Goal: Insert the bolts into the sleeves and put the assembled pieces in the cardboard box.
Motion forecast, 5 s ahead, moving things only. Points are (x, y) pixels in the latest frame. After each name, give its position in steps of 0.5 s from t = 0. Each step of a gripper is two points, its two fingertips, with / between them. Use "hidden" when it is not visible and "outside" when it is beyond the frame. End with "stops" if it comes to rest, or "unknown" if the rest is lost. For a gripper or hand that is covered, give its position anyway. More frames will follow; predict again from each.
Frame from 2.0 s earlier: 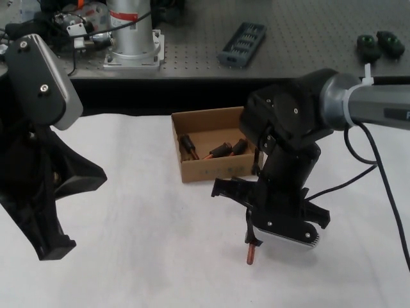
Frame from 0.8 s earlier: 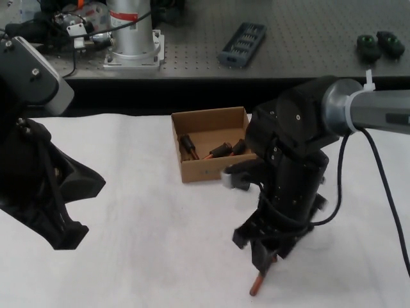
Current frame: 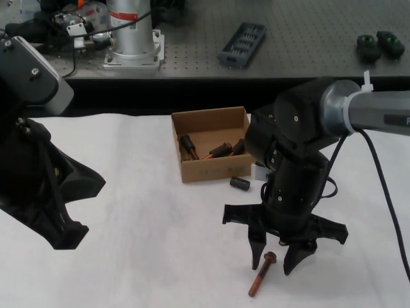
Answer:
rusty bolt: (262, 274) (261, 274) (262, 273) (262, 273) (262, 273) (260, 261) (259, 248) (261, 227) (293, 183) (374, 193) (407, 194)
left gripper: (103, 187)/(101, 177) (103, 187)/(101, 177) (103, 187)/(101, 177) (103, 187)/(101, 177) (103, 187)/(101, 178) (103, 187)/(101, 178) (103, 187)/(101, 178) (106, 191)/(105, 182) (131, 207)/(129, 197) (190, 200)/(184, 187) (234, 191)/(229, 176)
right gripper: (254, 269)/(286, 274) (238, 259)/(268, 269) (247, 266)/(278, 273) (246, 260)/(277, 268) (245, 264)/(275, 273) (247, 253)/(270, 258) (250, 242)/(265, 242) (256, 222)/(265, 218) (287, 182)/(296, 177) (369, 204)/(374, 194) (404, 207)/(408, 197)

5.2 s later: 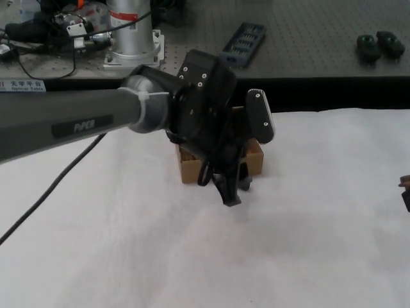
rusty bolt: (408, 192) (408, 192) (409, 191) (408, 191) (408, 191) (407, 187) (402, 181) (369, 152) (315, 115) (270, 99) (268, 101)
black cylindrical sleeve: (240, 184) (240, 184) (240, 183) (238, 183) (237, 183) (238, 185) (237, 188) (227, 173) (232, 189) (250, 165) (250, 147)
left gripper: (248, 187)/(244, 171) (251, 196)/(247, 173) (241, 195)/(238, 173) (240, 194)/(236, 174) (239, 193)/(235, 175) (237, 190)/(236, 180) (236, 193)/(234, 183) (226, 180)/(223, 169) (231, 200)/(226, 187) (249, 175)/(244, 162) (250, 160)/(245, 146)
right gripper: (407, 203)/(409, 194) (407, 203)/(409, 194) (407, 202)/(409, 193) (407, 202)/(409, 192) (407, 201)/(409, 192) (406, 198)/(409, 189) (399, 188)/(402, 178) (365, 145)/(370, 135) (314, 107)/(321, 99) (272, 88)/(277, 93) (270, 88)/(275, 94)

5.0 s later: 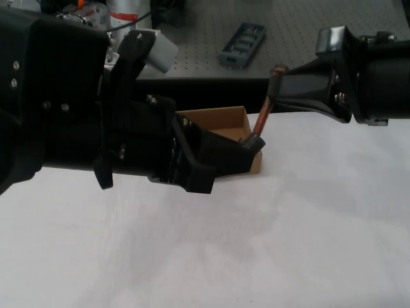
rusty bolt: (268, 101) (267, 98) (267, 95) (268, 93) (264, 96) (243, 105) (234, 113) (228, 121) (222, 129) (217, 146) (213, 150)
black cylindrical sleeve: (250, 147) (250, 140) (250, 134) (249, 129) (252, 110) (243, 101) (237, 106) (232, 114) (227, 123) (220, 142) (216, 148)
left gripper: (250, 160)/(245, 146) (250, 153)/(244, 139) (250, 147)/(244, 133) (249, 141)/(244, 128) (254, 123)/(247, 110) (246, 115)/(239, 101) (241, 118)/(234, 105) (235, 125)/(229, 113) (230, 132)/(224, 121) (230, 134)/(221, 117) (210, 126)/(212, 108)
right gripper: (270, 88)/(275, 94) (270, 85)/(275, 92) (270, 83)/(275, 90) (273, 81)/(278, 88) (270, 84)/(274, 92) (258, 87)/(275, 108) (289, 121)/(307, 131) (330, 163)/(347, 157) (372, 205)/(386, 182) (372, 205)/(387, 182) (386, 219)/(400, 202)

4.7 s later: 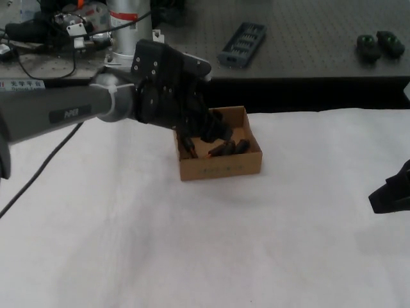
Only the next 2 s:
left gripper: (229, 135)/(220, 115) (197, 120)/(208, 104) (131, 188)/(138, 168) outside outside
right gripper: (372, 205)/(387, 182) (395, 228)/(409, 215) outside outside outside

